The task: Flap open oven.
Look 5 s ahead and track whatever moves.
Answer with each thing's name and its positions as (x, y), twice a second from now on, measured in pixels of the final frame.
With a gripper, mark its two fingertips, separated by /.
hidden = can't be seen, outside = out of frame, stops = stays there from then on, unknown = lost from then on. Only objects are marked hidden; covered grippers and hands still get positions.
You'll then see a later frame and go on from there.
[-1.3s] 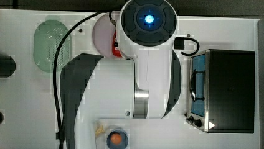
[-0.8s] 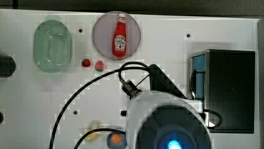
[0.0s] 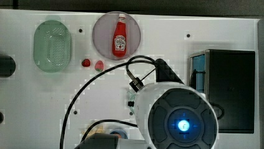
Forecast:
blue oven door with black handle: (198, 85) (198, 85) (198, 85) (198, 85) (198, 85) (198, 85) (197, 85) (192, 85) (182, 84) (176, 84) (175, 84)
gripper: (150, 102)/(144, 94) (171, 95)/(163, 90) (202, 89)/(194, 87) (209, 88)/(201, 87) (209, 89)/(202, 88) (206, 88)/(199, 88) (205, 88)/(199, 88) (198, 84)/(191, 85) (177, 82)/(171, 83) (163, 86)/(158, 86) (162, 86)/(156, 86)

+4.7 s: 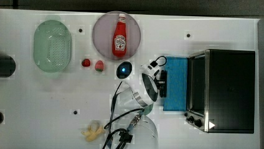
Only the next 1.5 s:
gripper: (162, 86)/(157, 87) (161, 85)/(156, 85) (150, 78)/(145, 77) (137, 71)/(131, 67)

